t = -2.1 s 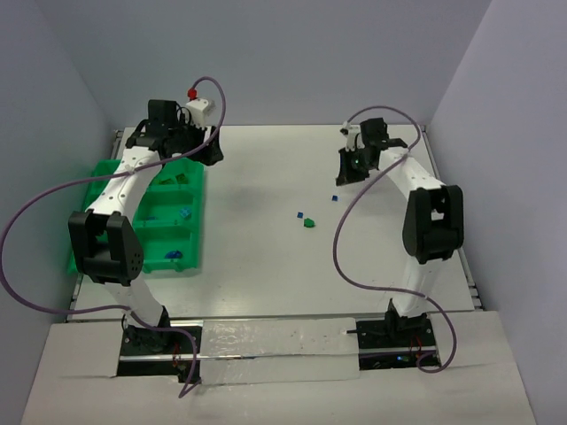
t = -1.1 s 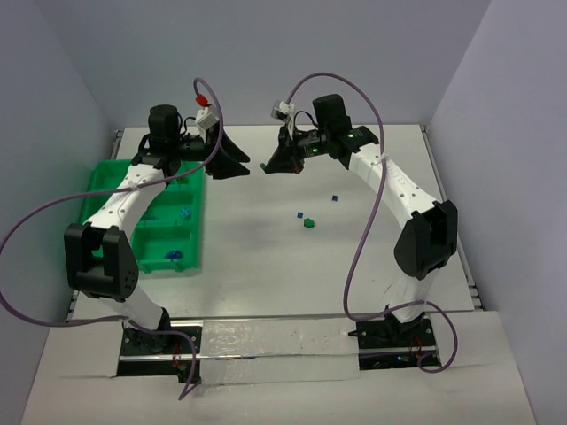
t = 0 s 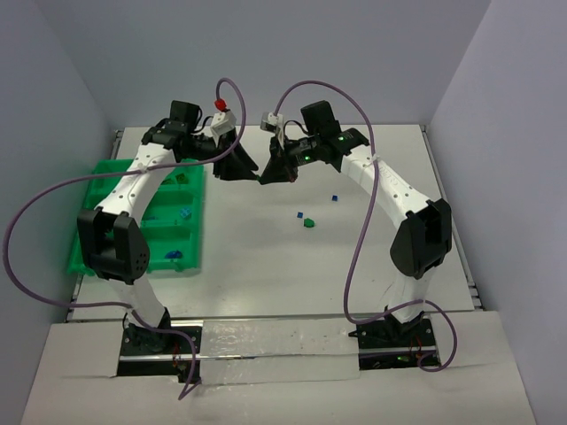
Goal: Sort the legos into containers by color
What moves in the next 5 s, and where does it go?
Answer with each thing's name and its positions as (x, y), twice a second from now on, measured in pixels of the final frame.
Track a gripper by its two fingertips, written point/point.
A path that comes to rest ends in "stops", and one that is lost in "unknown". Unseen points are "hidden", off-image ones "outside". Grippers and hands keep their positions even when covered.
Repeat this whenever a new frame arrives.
small green lego piece: (259, 178) (260, 178) hidden hidden hidden hidden (161, 176) stops
robot's left gripper: (258, 168)/(257, 176) (260, 170)/(260, 175) (256, 170)/(256, 170) (181, 159)/(181, 159) (158, 170)/(160, 170) (161, 166)/(171, 166) (249, 174)/(255, 184) (302, 214)/(300, 226) (305, 218)/(304, 229) (312, 213)/(311, 224) (315, 223)/(313, 233)
robot's right gripper: (260, 180)/(260, 180) (260, 178)/(260, 178) (257, 182)/(263, 164) (280, 184)/(291, 169) (287, 183)/(299, 169) (293, 185)/(307, 172) (327, 189)/(344, 183) (348, 183)/(367, 180) (347, 183)/(366, 181) (349, 185)/(367, 183) (353, 184)/(371, 183)

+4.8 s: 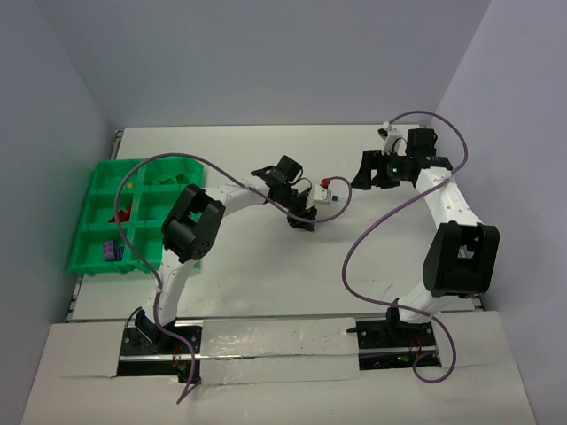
rounded green lego: hidden hidden hidden hidden (291, 219) (253, 184) (210, 171) hidden (181, 176) stops
robot's left gripper: (315, 220)/(313, 230) (312, 227)/(311, 235) (305, 225)/(304, 236) (297, 225)/(297, 231) (292, 222)/(292, 227) (240, 175)/(242, 179) (199, 165)/(203, 167) (179, 165)/(183, 166) (173, 168)/(183, 171) (204, 158)/(212, 165) (303, 200)/(302, 210)
robot's right gripper: (352, 184)/(370, 183) (353, 185)/(371, 183) (352, 184)/(370, 182) (352, 185)/(369, 183) (351, 184)/(368, 183) (342, 188)/(359, 185) (344, 186)/(362, 180) (347, 188)/(365, 181) (347, 186)/(366, 179) (347, 192)/(365, 185) (356, 189)/(376, 184)

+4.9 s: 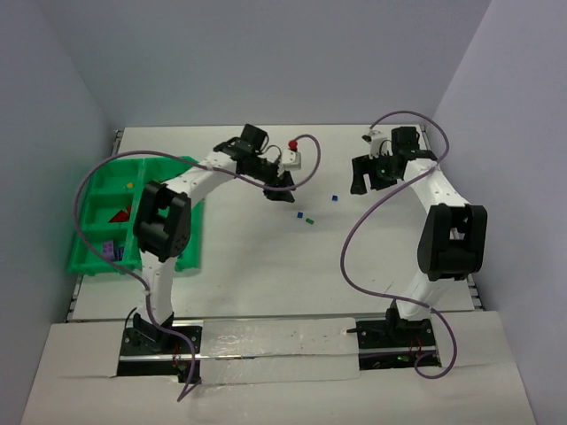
flat rectangular green lego: (310, 221) (310, 221) (310, 221) hidden hidden hidden hidden (167, 177) stops
robot's left gripper: (294, 189)/(294, 200) (311, 206)/(310, 215) (312, 214)/(310, 223) (312, 217)/(310, 225) (313, 222)/(312, 224) (281, 173)/(282, 174) (179, 153)/(180, 153) (168, 174)/(170, 174) (164, 174)/(174, 174) (171, 153)/(180, 155) (175, 149)/(184, 151)
robot's right gripper: (352, 191)/(371, 186) (359, 186)/(379, 181) (361, 185)/(381, 179) (364, 177)/(385, 172) (365, 176)/(385, 170) (356, 179)/(375, 172) (336, 185)/(352, 176) (339, 185)/(355, 176) (338, 188)/(350, 179) (332, 195)/(339, 188) (331, 200)/(338, 191)

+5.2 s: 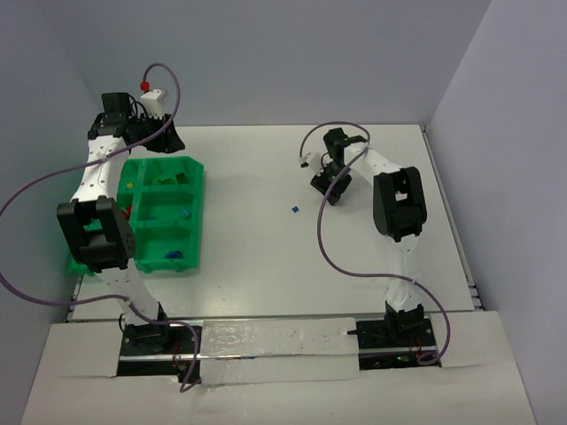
small square blue lego: hidden hidden hidden (273, 182) (273, 192) (273, 200) (270, 201) (266, 204) (262, 207) (208, 218) (177, 236)
robot's left gripper: (175, 144)/(184, 146) (177, 145)/(186, 147) (188, 153)/(196, 155) (254, 168)/(256, 180) (278, 182)/(276, 195) (275, 192)/(272, 206) (272, 197)/(269, 210) (270, 202)/(269, 205) (263, 205)/(263, 207) (204, 210)/(204, 212) (175, 238)/(176, 240)
robot's right gripper: (332, 205)/(338, 195) (333, 203)/(335, 199) (321, 200)/(323, 198) (286, 170)/(286, 168) (273, 198)/(272, 195) (274, 203)/(273, 200) (270, 205)/(269, 202) (268, 207)/(267, 204) (268, 212)/(266, 202) (282, 204)/(291, 191) (287, 195)/(300, 182)

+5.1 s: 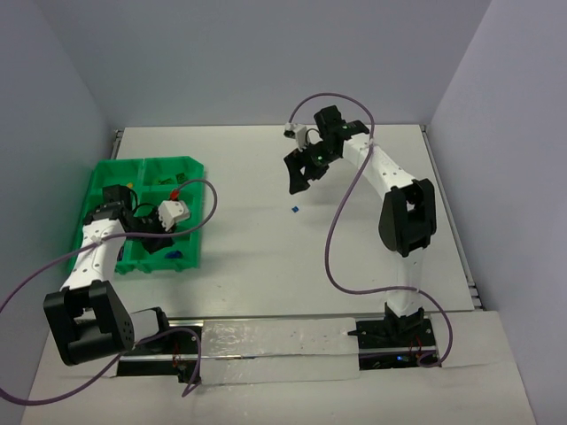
robot's left gripper: (171, 240)/(173, 243) (172, 199)/(180, 212) (269, 192)/(274, 200) (290, 201)/(296, 208) (296, 203)/(303, 211) (294, 204)/(300, 211) (294, 208)/(296, 210) (284, 214)/(286, 216) (221, 186)/(224, 188) (172, 231)/(175, 232) (160, 242)/(165, 244)
robot's right gripper: (291, 192)/(304, 180) (300, 190)/(315, 180) (327, 178)/(345, 172) (334, 178)/(353, 170) (339, 178)/(358, 171) (341, 178)/(360, 171) (341, 178)/(360, 171) (340, 177)/(358, 170) (335, 183)/(353, 177) (326, 188)/(343, 180) (326, 188)/(343, 180)

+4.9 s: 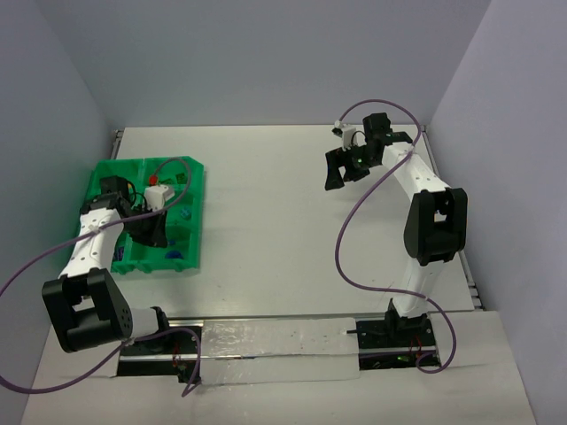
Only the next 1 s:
robot's left gripper: (163, 243)/(166, 244) (153, 235)/(169, 242) (188, 157)/(210, 168)
robot's right gripper: (325, 188)/(342, 180) (326, 189)/(343, 180) (326, 157)/(347, 145)

